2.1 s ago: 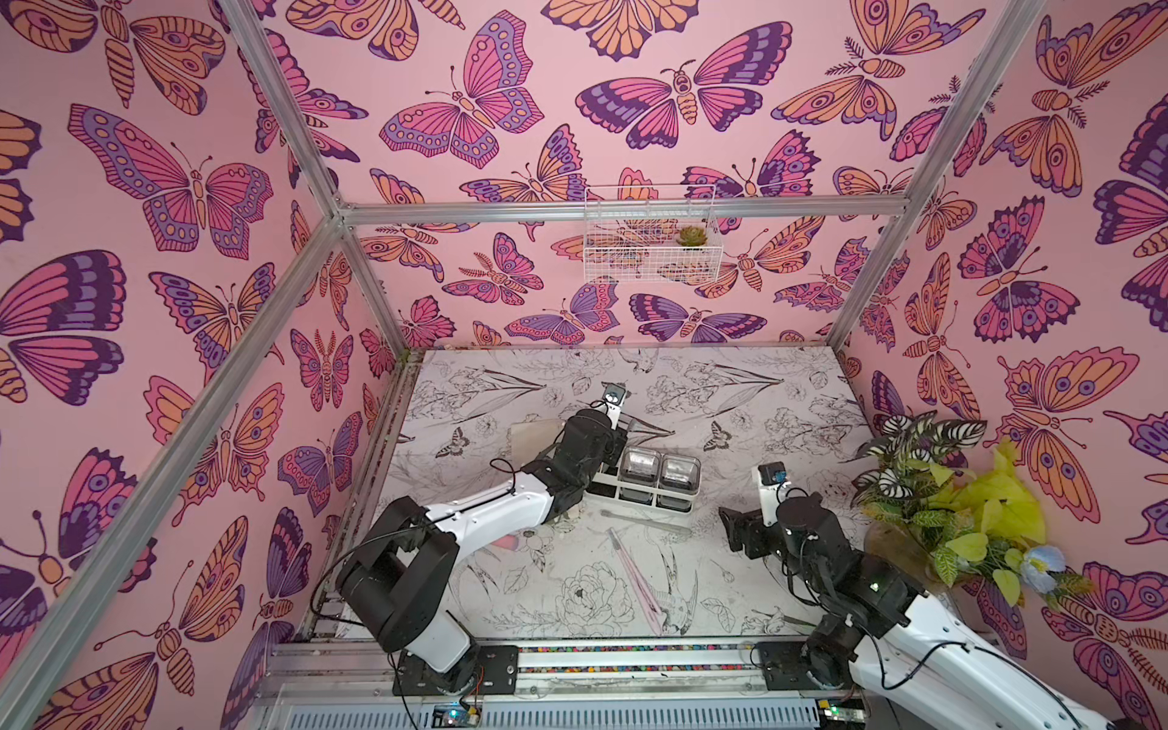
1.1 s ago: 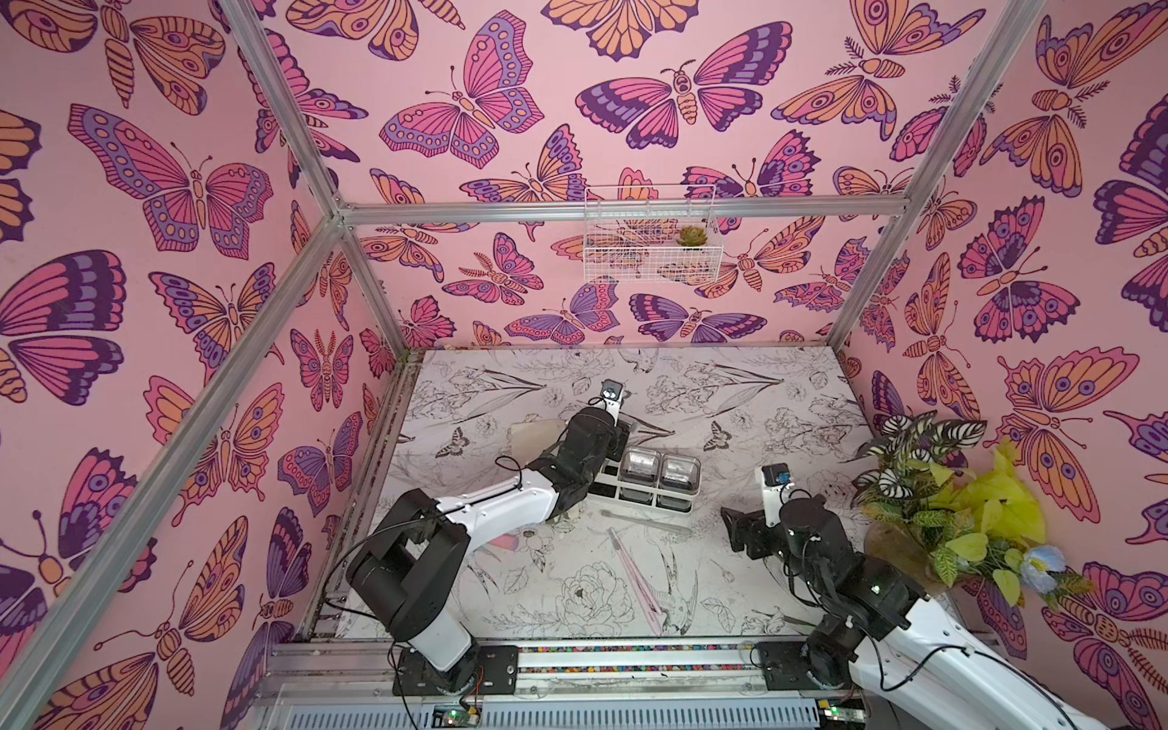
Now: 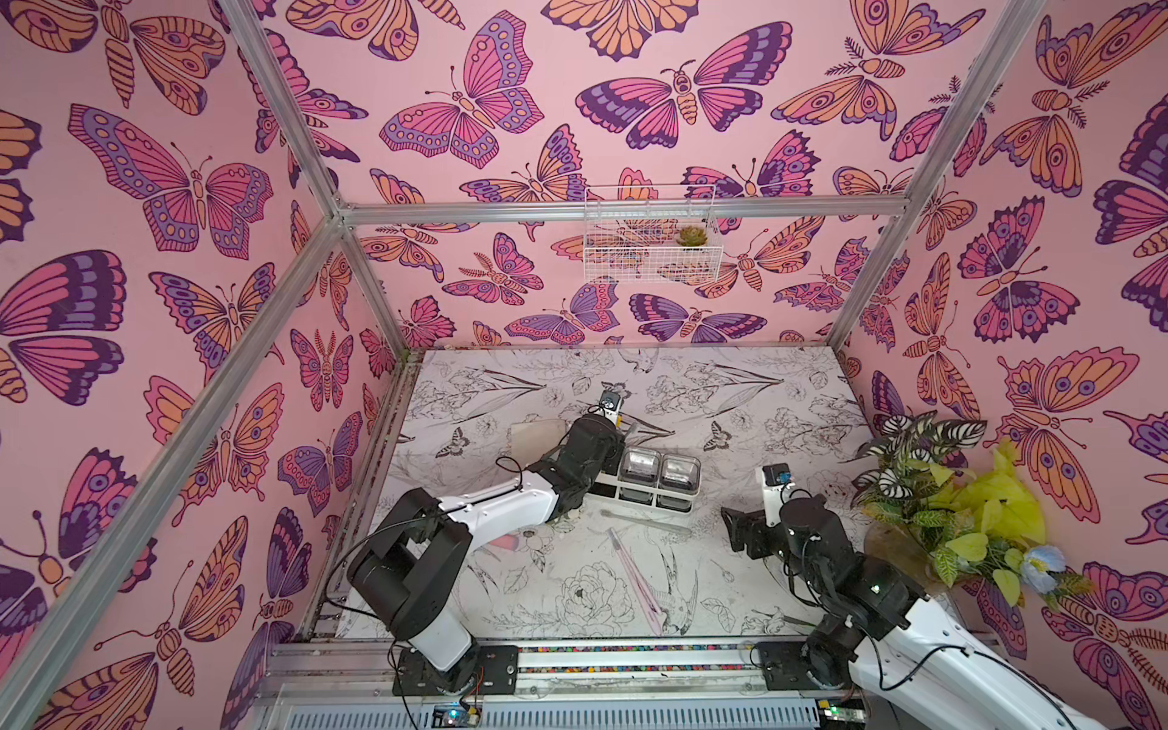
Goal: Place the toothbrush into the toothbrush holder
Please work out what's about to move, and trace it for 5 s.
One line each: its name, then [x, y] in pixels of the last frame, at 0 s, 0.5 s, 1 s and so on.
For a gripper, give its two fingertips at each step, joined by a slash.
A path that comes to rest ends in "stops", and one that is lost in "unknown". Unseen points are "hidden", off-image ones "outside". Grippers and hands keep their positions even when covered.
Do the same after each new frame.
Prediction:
left gripper: [600, 442]/[622, 447] [599, 440]/[624, 445] [599, 436]/[626, 440] [590, 429]/[621, 435] [562, 429]/[595, 434] [557, 477]/[588, 482] [553, 497]/[583, 502] stops
right gripper: [721, 509]/[748, 506] [720, 509]/[748, 506] [719, 509]/[747, 506] [717, 513]/[745, 507] [716, 511]/[743, 506] [715, 520]/[738, 510] [706, 543]/[722, 529] [689, 564]/[702, 545] [664, 564]/[677, 544] [636, 557]/[648, 537] [625, 560]/[638, 540]

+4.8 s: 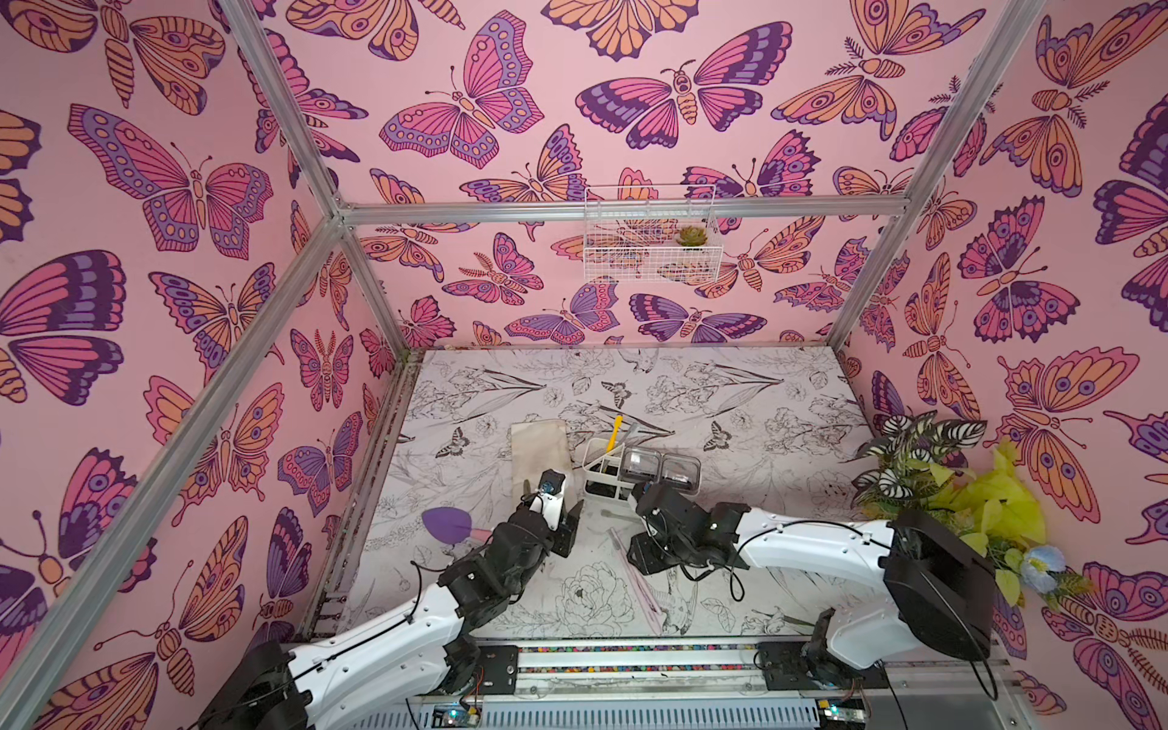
pink toothbrush: [639, 577] [639, 577] [639, 577] [642, 575] [645, 575] [643, 576] [642, 577] [648, 577] [661, 577] [668, 575] [669, 571]
left gripper: [555, 495]/[584, 500] [557, 496]/[586, 502] [557, 496]/[586, 502] [558, 498]/[586, 503] [558, 498]/[586, 504] [558, 498]/[586, 504] [561, 495]/[589, 501] [564, 493]/[591, 499] [565, 494]/[592, 499] [570, 495]/[597, 502] [580, 495]/[604, 504]
right gripper: [626, 558]/[639, 538] [622, 562]/[635, 542] [622, 561]/[635, 542] [622, 557]/[633, 543] [622, 552]/[629, 545] [622, 551]/[628, 546] [622, 551]/[628, 546] [627, 551]/[632, 546] [639, 551]/[644, 546] [647, 549]/[652, 544] [650, 545]/[655, 539]

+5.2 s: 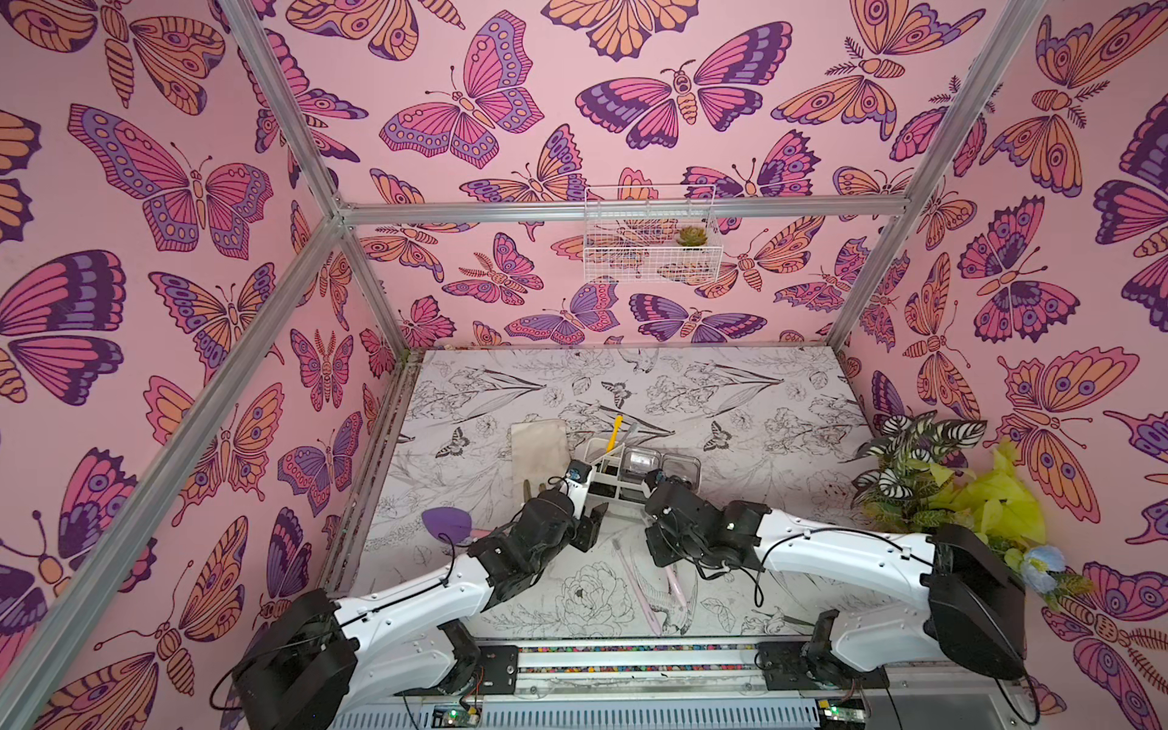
pink toothbrush: [668, 569] [667, 561] [665, 557] [666, 555] [665, 553] [664, 547] [661, 542] [657, 538] [653, 536] [649, 532] [642, 526]
left gripper: [584, 495]/[608, 504] [604, 489]/[626, 499] [622, 490]/[642, 504] [630, 482]/[652, 495] [632, 481]/[653, 492] [637, 482]/[654, 492] [643, 482]/[655, 490] [648, 482]/[655, 487] stops
right gripper: [650, 542]/[655, 537] [651, 533]/[657, 528] [650, 527]/[656, 522] [650, 522]/[655, 516] [650, 518]/[655, 513] [650, 514]/[655, 508] [649, 510]/[655, 504] [648, 507]/[656, 501] [646, 507]/[659, 498] stops

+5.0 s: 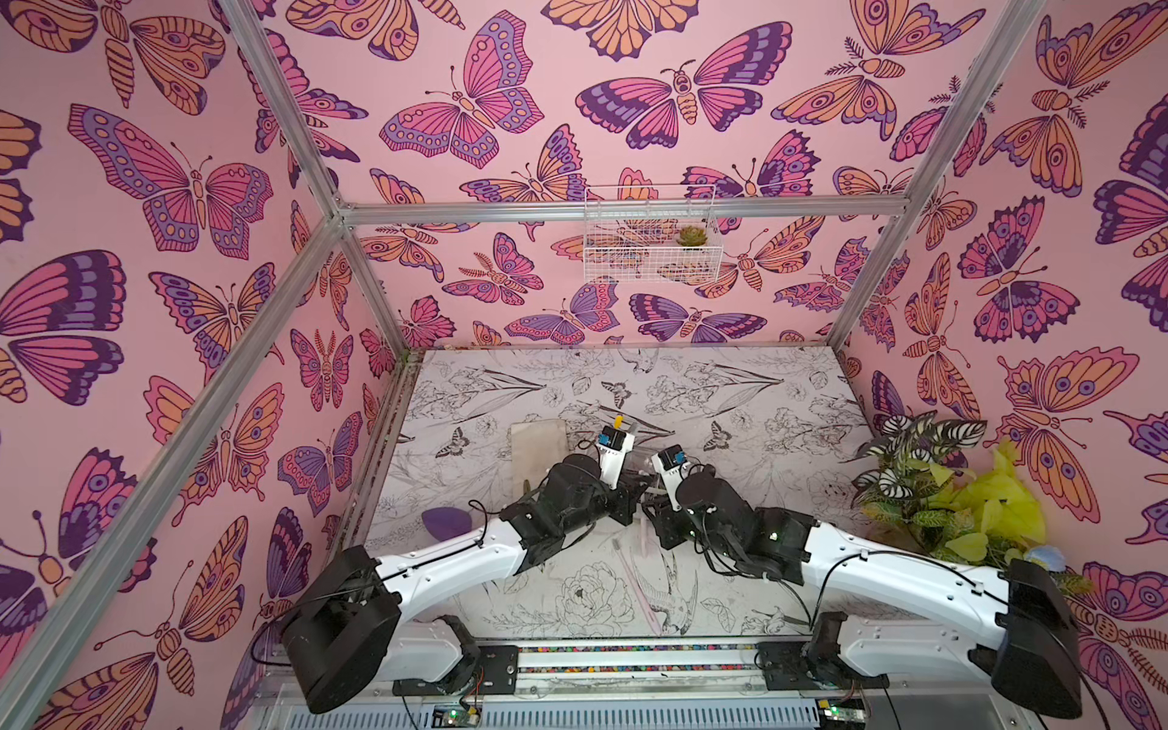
pink toothbrush: [642, 526] [633, 520] [627, 516] [619, 512] [604, 506] [591, 498] [583, 491] [577, 482] [579, 472] [584, 465] [586, 464]
left gripper: [646, 474]/[653, 480] [633, 474]/[641, 478] [627, 472]/[634, 476] [619, 468]/[626, 472] [605, 460]/[612, 463] [598, 445]/[606, 449] [594, 431]/[602, 434] [592, 417]/[600, 420] [600, 409]/[607, 413] [610, 412]/[617, 416] [613, 412]/[620, 416]
right gripper: [642, 506]/[664, 493] [652, 509]/[673, 496] [668, 507]/[694, 498] [709, 493]/[738, 491] [739, 469]/[765, 469] [726, 453]/[750, 456] [707, 462]/[735, 455] [688, 476]/[721, 458] stops

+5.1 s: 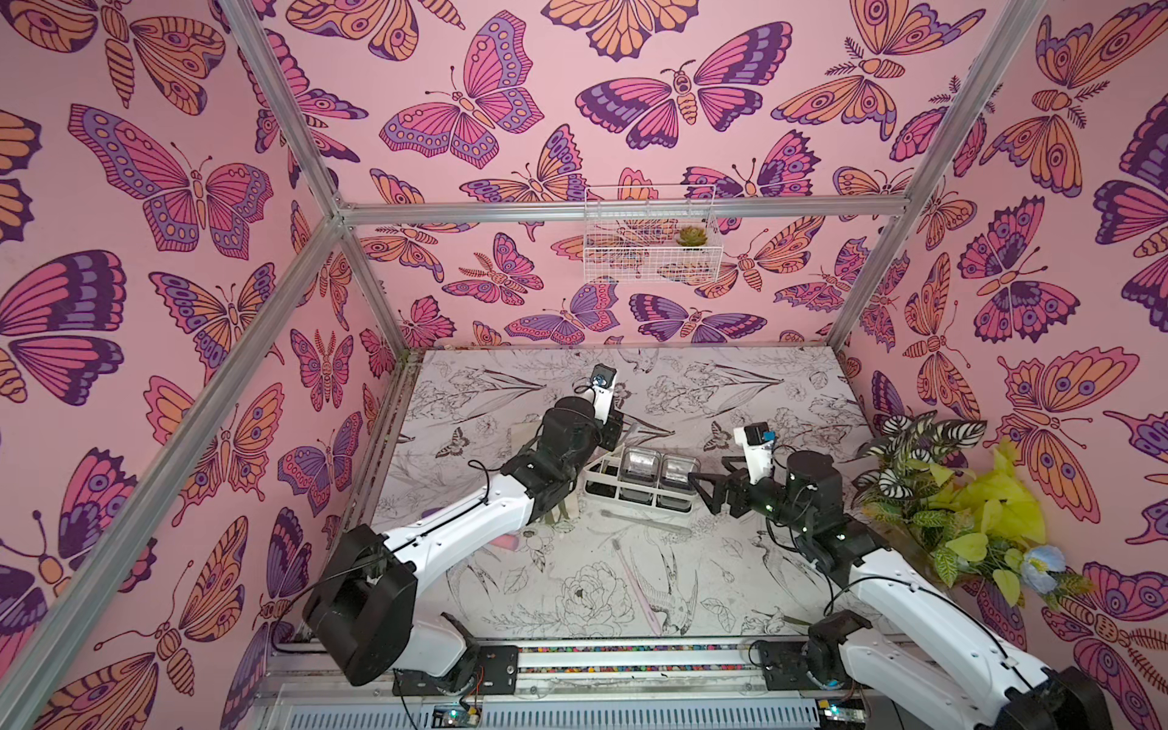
pink toothbrush: [586, 464] [586, 465] [583, 465] [582, 464] [582, 463] [582, 462] [588, 463] [596, 465] [604, 462] [611, 458] [614, 455]
left gripper: [613, 412]/[620, 416] [612, 414]/[619, 417] [609, 413]/[616, 417] [608, 408]/[616, 411] [609, 401]/[616, 405] [609, 395]/[617, 399] [614, 405]/[621, 408] [618, 418]/[626, 422] [622, 429]/[629, 433] [622, 436]/[630, 439] [620, 439]/[627, 443]

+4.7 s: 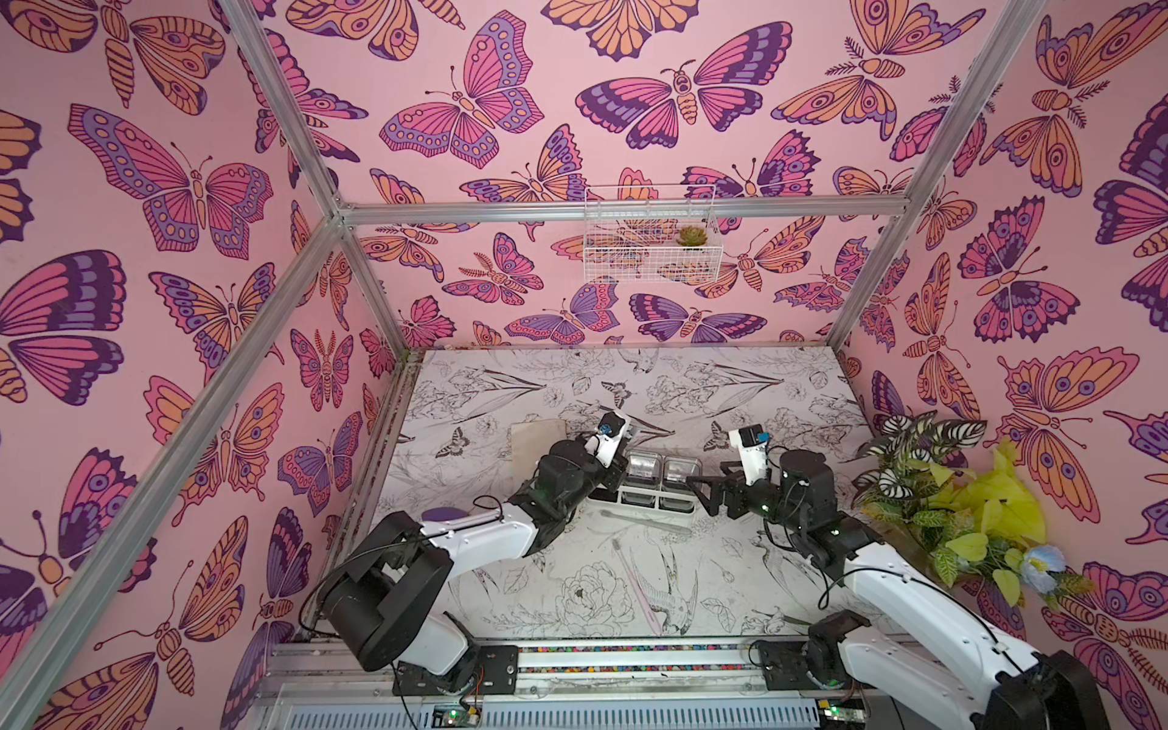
left gripper: [622, 438]/[630, 442] [619, 440]/[626, 443] [618, 442]/[629, 447] [615, 443]/[634, 450] [609, 438]/[637, 450] [592, 439]/[619, 451] [555, 464]/[582, 474] [544, 464]/[573, 470] [533, 464]/[564, 467] stops
right gripper: [684, 478]/[719, 464] [683, 478]/[719, 464] [683, 478]/[719, 464] [683, 478]/[719, 464] [683, 478]/[719, 464] [687, 477]/[722, 463] [694, 478]/[729, 465] [668, 506]/[695, 492] [642, 533]/[661, 519] [620, 548]/[636, 533] [614, 554]/[629, 539]

